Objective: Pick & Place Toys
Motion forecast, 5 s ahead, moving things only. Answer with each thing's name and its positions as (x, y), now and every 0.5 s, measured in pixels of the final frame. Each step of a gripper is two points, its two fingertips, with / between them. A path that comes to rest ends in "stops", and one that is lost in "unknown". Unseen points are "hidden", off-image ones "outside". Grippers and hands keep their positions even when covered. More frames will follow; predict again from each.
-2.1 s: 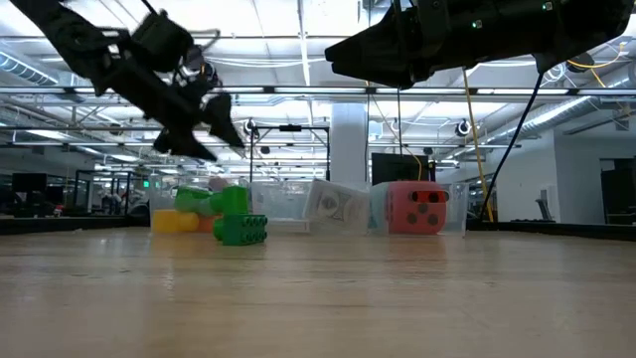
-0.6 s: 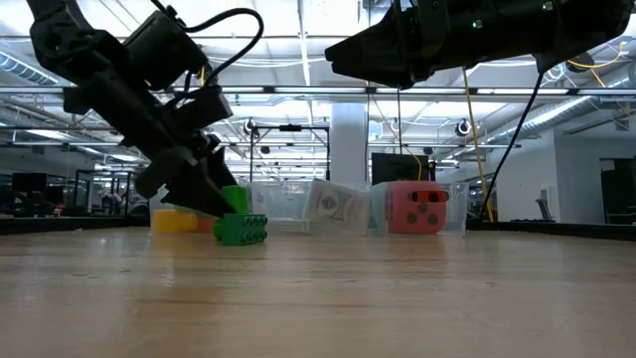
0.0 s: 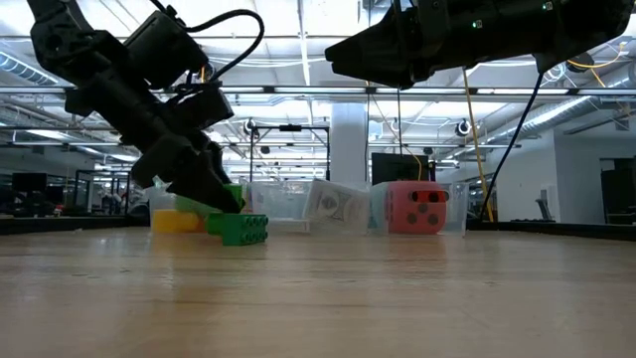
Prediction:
light green toy block: (226, 208) (223, 111) (198, 148) (167, 191) (122, 216) (109, 222) (111, 221) (115, 220) (102, 210) (89, 222) (90, 222)
robot's left gripper: (243, 206)/(240, 210) (238, 107)/(243, 105) (188, 158)/(199, 158) (195, 168)/(217, 169) (176, 162)/(201, 161) (107, 194)/(133, 197) (89, 207)/(121, 216) (98, 229)/(114, 235) (106, 206)/(114, 209) (112, 185)/(120, 186) (74, 200)/(112, 211)

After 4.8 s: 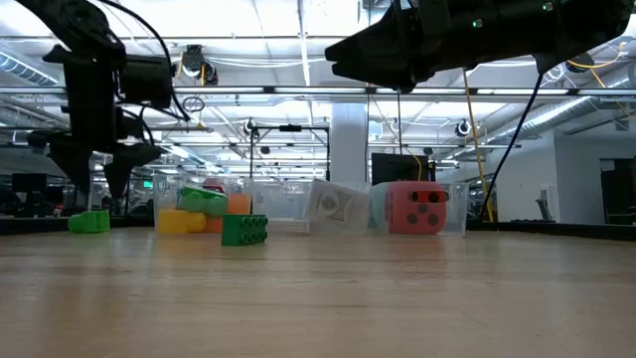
light green toy block: (89, 222) (90, 222) (99, 218) (109, 216) (122, 221) (124, 223) (121, 220) (121, 220) (131, 182) (159, 174) (191, 178)
robot's left gripper: (84, 194)/(114, 200) (71, 219)/(102, 229) (85, 221)/(103, 228) (134, 176)/(143, 176) (108, 181)/(124, 181) (106, 215)/(144, 212) (97, 235)/(134, 234) (121, 231)/(134, 231) (130, 206)/(143, 205) (203, 156)/(213, 147) (212, 169)/(231, 158)

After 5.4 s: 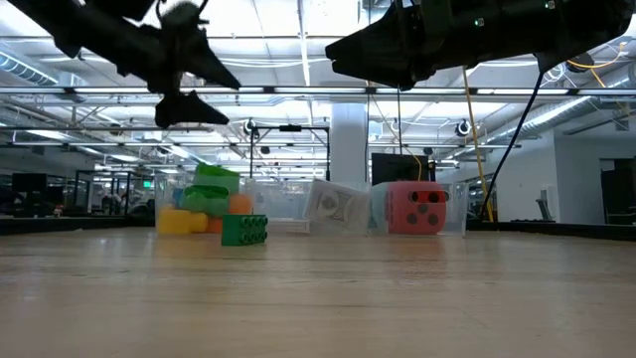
dark green studded brick: (244, 230) (244, 230) (244, 230) (248, 226) (232, 134) (185, 121) (194, 162) (211, 175) (228, 187) stops
robot's left gripper: (228, 123)/(240, 91) (219, 183)/(238, 162) (236, 233)/(261, 222) (251, 234)/(258, 230) (253, 106)/(257, 97) (175, 138)/(182, 135) (195, 178)/(204, 175) (229, 139)/(242, 107) (205, 35)/outside outside outside

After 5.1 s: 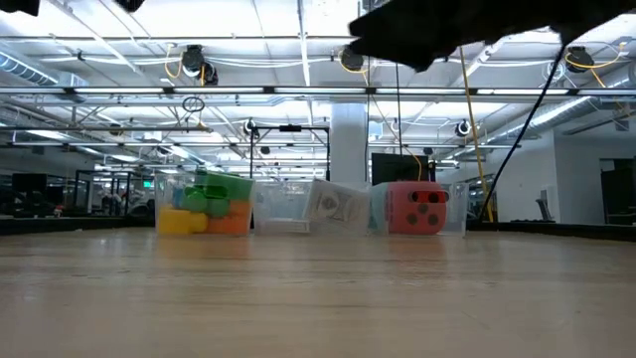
robot's left gripper: outside (133, 18)/(132, 17) (102, 29)/(101, 27) (142, 75)/(142, 74) (145, 81)/(145, 80) stops
robot's right gripper: (346, 37)/(348, 53) (431, 45)/(424, 59) (474, 70)/(466, 87) (477, 76)/(470, 89) (477, 83)/(470, 91) stops

